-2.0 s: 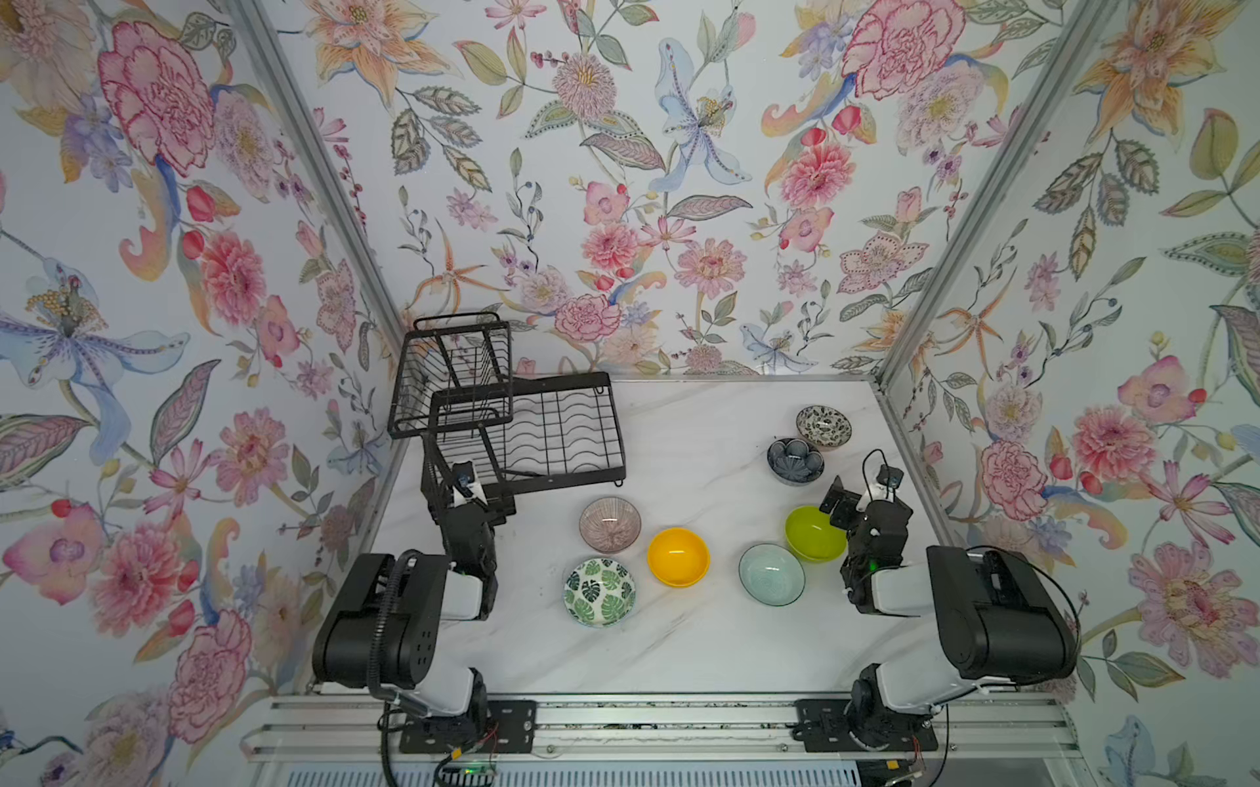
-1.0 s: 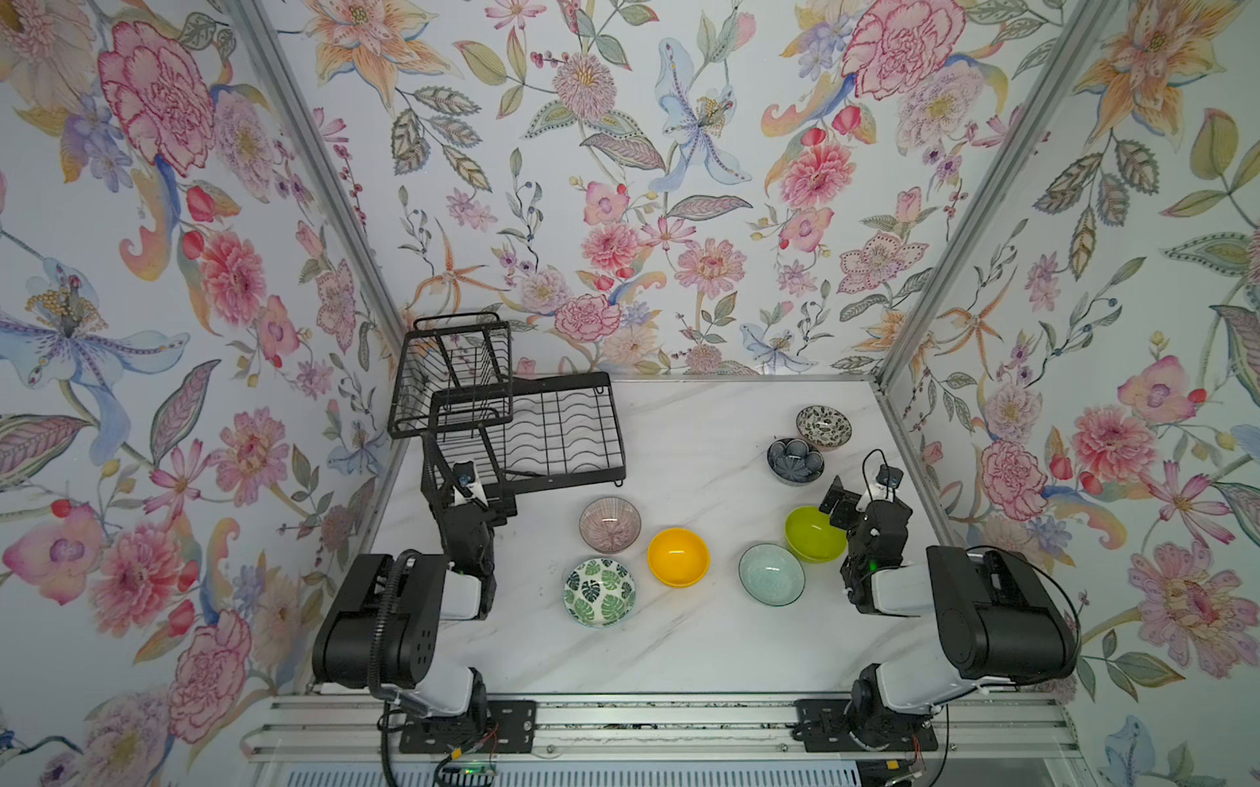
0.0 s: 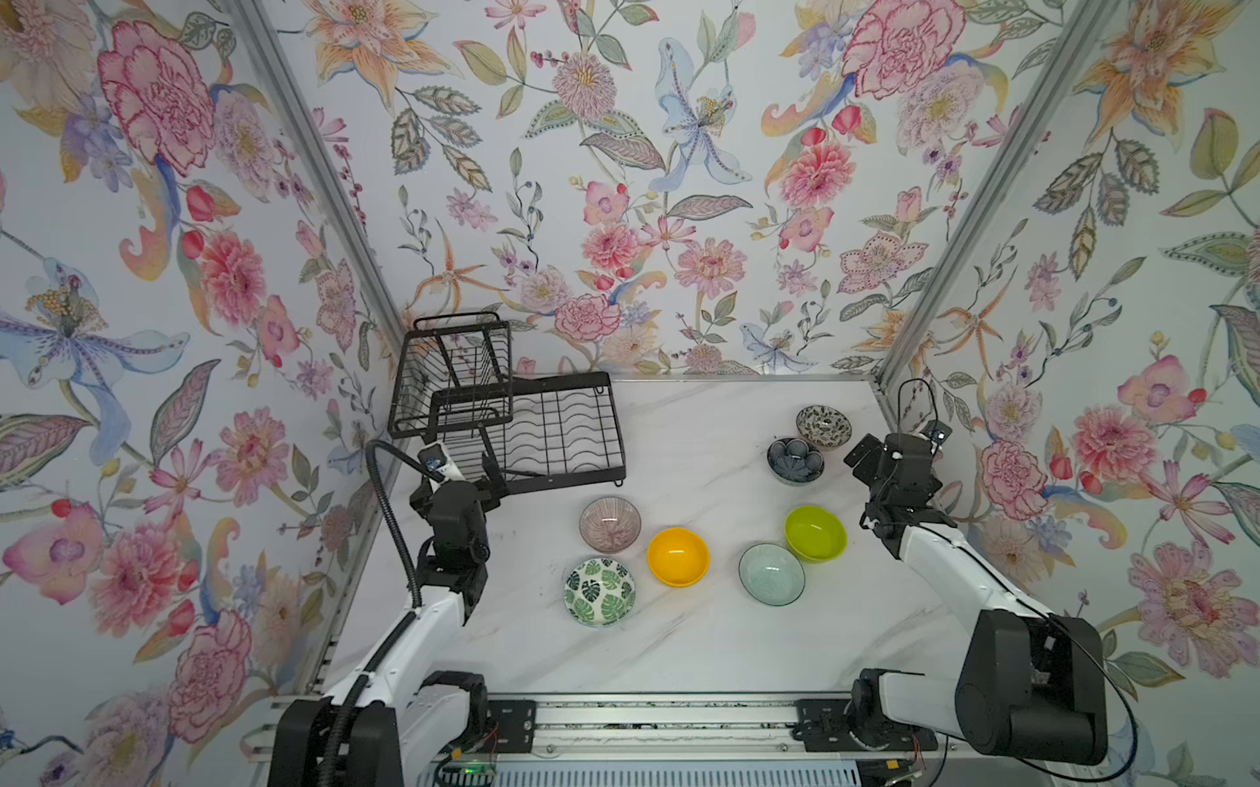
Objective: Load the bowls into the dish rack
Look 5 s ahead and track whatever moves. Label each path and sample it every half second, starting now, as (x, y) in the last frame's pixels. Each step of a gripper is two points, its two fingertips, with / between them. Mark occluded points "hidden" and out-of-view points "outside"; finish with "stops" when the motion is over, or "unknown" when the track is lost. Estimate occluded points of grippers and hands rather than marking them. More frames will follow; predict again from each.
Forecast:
black wire dish rack: (510, 417) (510, 417) (510, 417) (539, 417) (587, 416) (608, 415) (608, 415) (608, 415) (618, 413) (648, 402) (659, 403)
robot's left gripper: (434, 478)/(486, 457) (548, 404)/(600, 391) (604, 424)/(638, 422) (625, 430)/(630, 429) (687, 440)/(695, 439) (689, 413)/(735, 403) (473, 307)/(527, 272) (431, 520)/(454, 472) (494, 529)/(508, 484) (527, 506)/(542, 464) (527, 512)/(543, 470)
robot's right gripper: (867, 442)/(913, 473) (747, 411)/(793, 428) (736, 432)/(783, 450) (764, 453)/(813, 474) (803, 463)/(851, 491) (807, 457)/(852, 486) (731, 447)/(771, 461) (702, 456)/(726, 462) (717, 455)/(720, 456) (748, 453)/(750, 454) (756, 464)/(757, 464)

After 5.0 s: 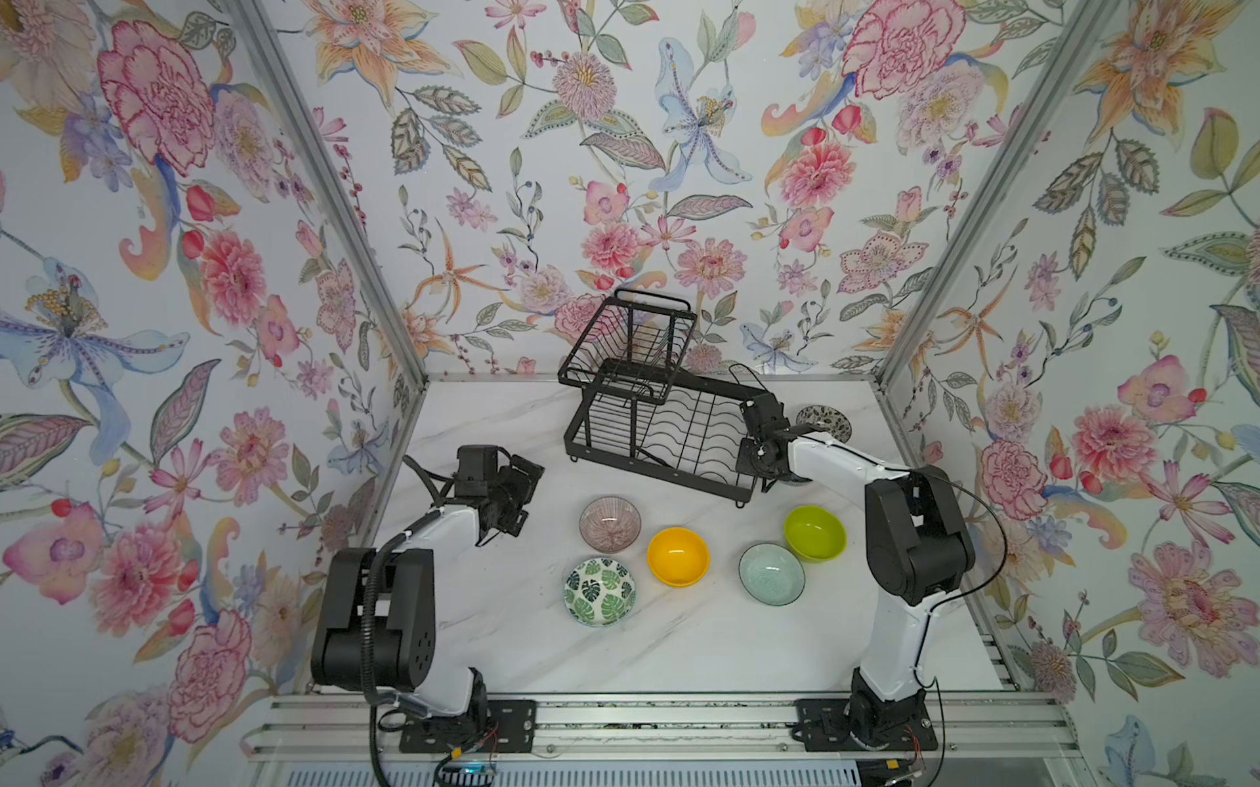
robot's left gripper: (527, 512)/(543, 470) (534, 446)/(550, 409) (546, 434)/(564, 414) (562, 442)/(580, 428) (541, 407)/(552, 386) (546, 355)/(546, 332) (568, 353)/(570, 330) (583, 354)/(585, 335) (585, 348)/(586, 332) stops

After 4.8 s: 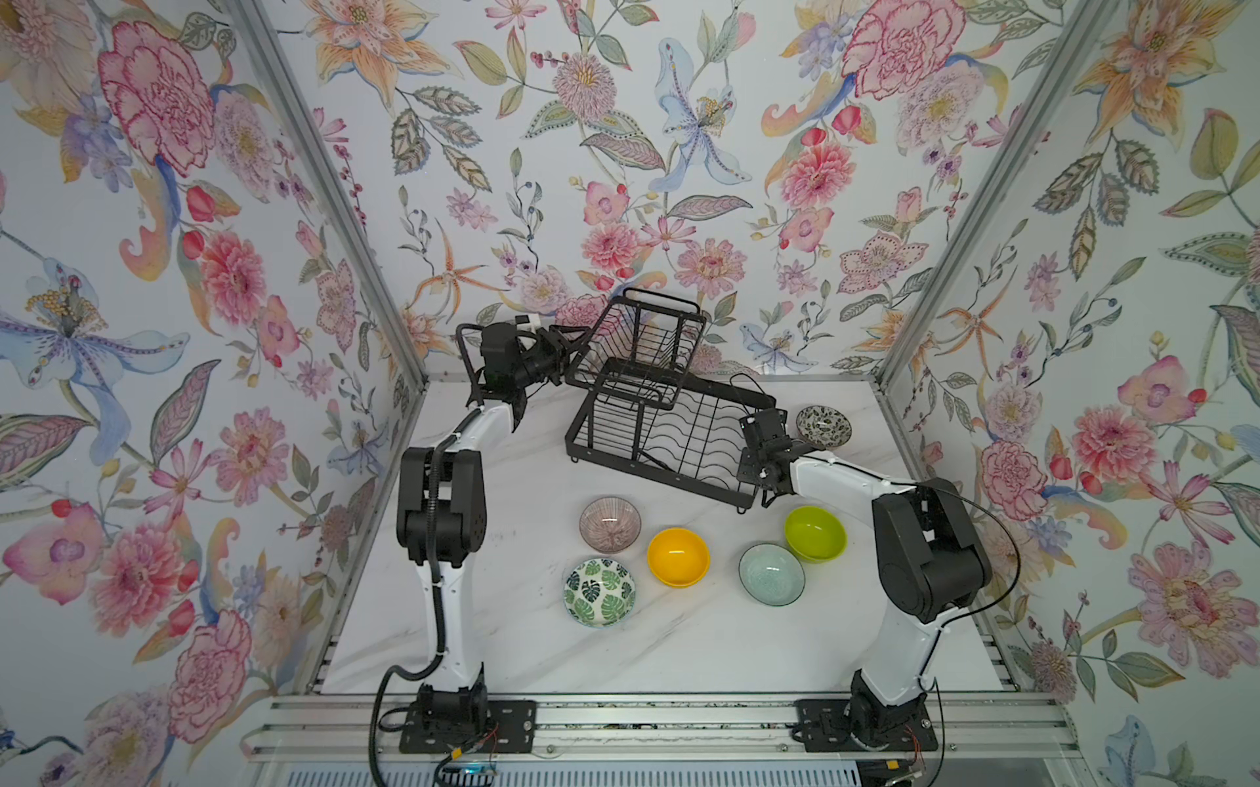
robot's left gripper: (591, 344)/(592, 327) (593, 341)/(594, 324) (588, 356)/(591, 339) (578, 363)/(580, 346) (571, 368)/(572, 351) (555, 376)/(558, 348) (521, 381)/(537, 350) (484, 468)/(518, 434) (518, 560)/(556, 528) (568, 561)/(612, 542) (545, 541)/(597, 537)
robot's right gripper: (758, 469)/(759, 469) (757, 470)/(762, 471) (754, 471)/(765, 473) (752, 469)/(763, 471) (747, 462)/(756, 464) (737, 456)/(750, 458) (725, 442)/(771, 453) (743, 428)/(790, 446) (710, 506)/(757, 517) (691, 549)/(723, 556) (697, 565)/(707, 568)

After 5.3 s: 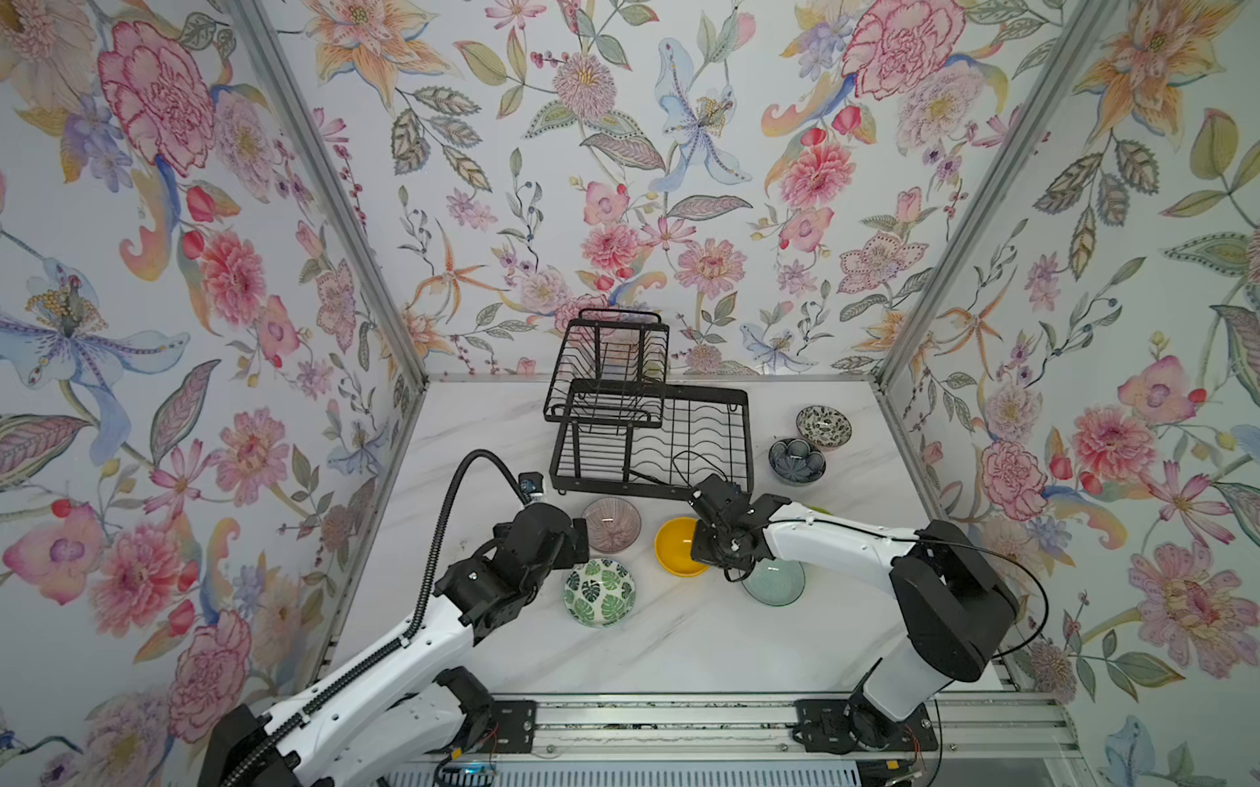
yellow bowl: (685, 545) (697, 474) (687, 408) (655, 400) (627, 412) (645, 407) (681, 394) (718, 381) (720, 380) (714, 379) (706, 375)
robot's left gripper: (527, 525)/(581, 523) (596, 472)/(647, 475) (619, 408)/(672, 404) (604, 408)/(635, 401) (598, 422)/(603, 421) (589, 394)/(595, 393) (619, 351)/(625, 351) (688, 369)/(694, 370) (689, 370)/(695, 370) (688, 374)/(694, 374) (674, 369)/(681, 369)
robot's right gripper: (705, 553)/(709, 554) (719, 479)/(723, 481) (711, 397)/(715, 399) (679, 399)/(683, 400) (650, 415)/(654, 415) (639, 388)/(675, 401) (774, 312)/(777, 370) (755, 331)/(735, 382) (756, 341)/(734, 376) (742, 337)/(727, 355) (721, 344)/(718, 347)

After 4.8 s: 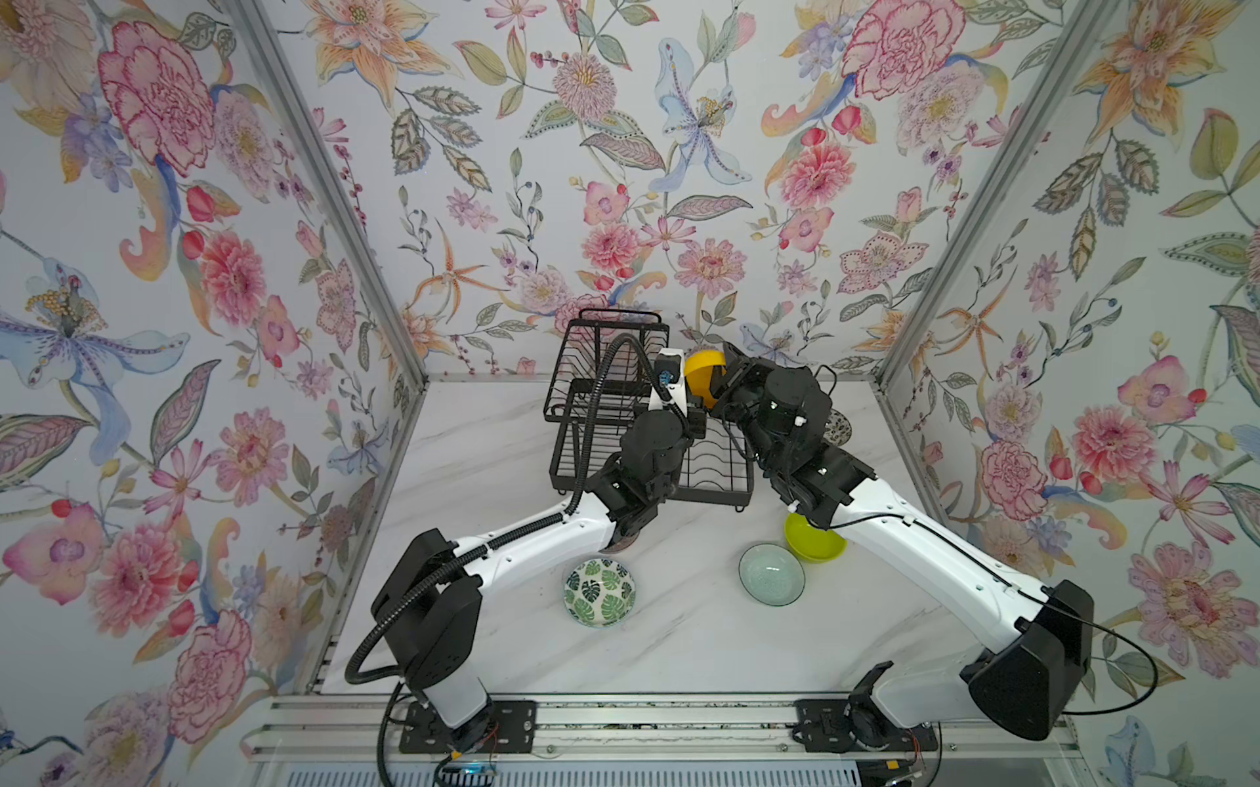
yellow bowl: (709, 378) (703, 372) (698, 345) (736, 332) (771, 374) (765, 403) (723, 402) (691, 396) (674, 392) (667, 393) (664, 395)
robot's left gripper: (679, 371)/(686, 372) (670, 367)/(677, 367) (659, 347)/(672, 347) (616, 341)/(676, 338) (498, 331)/(556, 309) (496, 435)/(529, 398) (528, 436)/(548, 401) (542, 445)/(559, 410) (551, 452)/(566, 416) stops
robot's right gripper: (726, 343)/(718, 352) (717, 339)/(715, 342) (715, 306)/(712, 309) (761, 300)/(758, 302) (801, 354)/(799, 357) (785, 383)/(784, 385) (735, 375)/(734, 377) (700, 373)/(699, 375) (685, 371)/(684, 373) (681, 368)/(680, 370) (674, 372)/(673, 374)

